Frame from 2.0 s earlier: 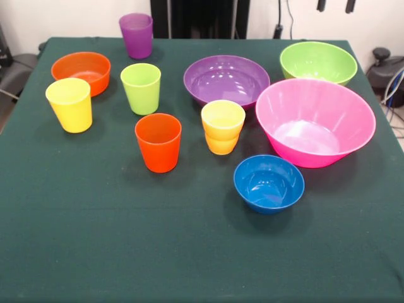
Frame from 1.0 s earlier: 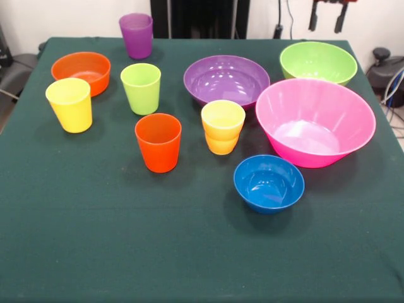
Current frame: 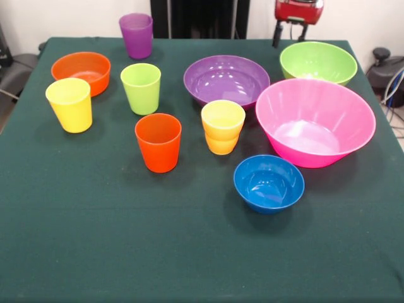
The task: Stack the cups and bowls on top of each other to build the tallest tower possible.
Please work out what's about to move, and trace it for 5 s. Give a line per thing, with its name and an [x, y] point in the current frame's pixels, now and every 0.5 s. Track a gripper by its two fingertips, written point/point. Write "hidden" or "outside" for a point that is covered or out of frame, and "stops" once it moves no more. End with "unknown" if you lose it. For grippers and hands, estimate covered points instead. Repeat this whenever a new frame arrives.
green bowl: [318, 67] [318, 67] [318, 67] [318, 67] [318, 67] [318, 67] [318, 67] [318, 67] [318, 67] [322, 67] [331, 67]
red robot gripper: [275, 46]/[299, 49] [265, 41]/[288, 45] [260, 27]/[285, 31] [253, 22]/[278, 27] [255, 25]/[280, 29] [266, 26]/[291, 29] [272, 33]/[297, 36] [273, 38]/[297, 41] [272, 42]/[296, 45] [278, 42]/[304, 44] [287, 39]/[314, 40]

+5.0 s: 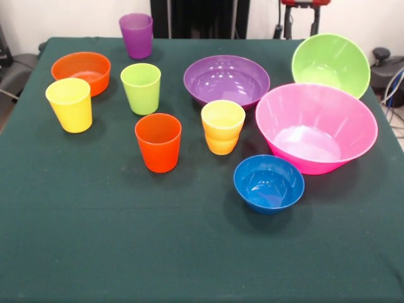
green bowl: [331, 67] [335, 68] [334, 68] [324, 67] stops
red robot gripper: [287, 39]/[314, 40] [289, 35]/[316, 36] [290, 34]/[318, 35] [293, 32]/[321, 32] [297, 27]/[325, 28] [292, 30]/[319, 32] [282, 36]/[308, 38] [278, 38]/[304, 40] [279, 39]/[306, 40] [273, 39]/[299, 41] [259, 45]/[283, 49]

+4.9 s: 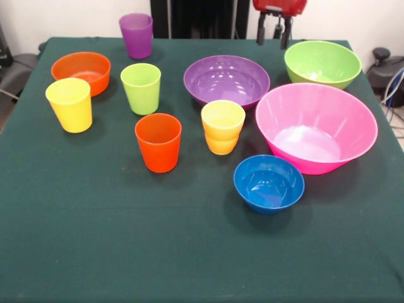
red robot gripper: [259, 44]/[283, 49] [259, 49]/[281, 53] [268, 48]/[292, 52] [273, 45]/[299, 48] [275, 46]/[301, 49] [276, 49]/[301, 52] [278, 51]/[302, 54] [286, 52]/[295, 54] [288, 51]/[296, 53] [287, 51]/[295, 52] [291, 49]/[300, 50]

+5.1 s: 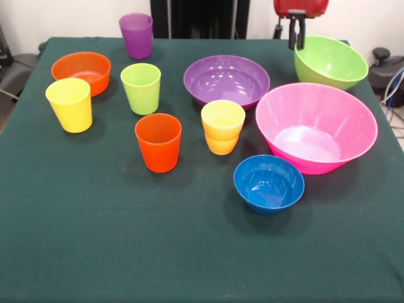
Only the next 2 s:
green bowl: [331, 64] [329, 52] [325, 48] [318, 49] [316, 49]
red robot gripper: [292, 49]/[300, 49] [288, 32]/[297, 32] [282, 28]/[292, 27] [276, 28]/[285, 28] [274, 28]/[283, 29]

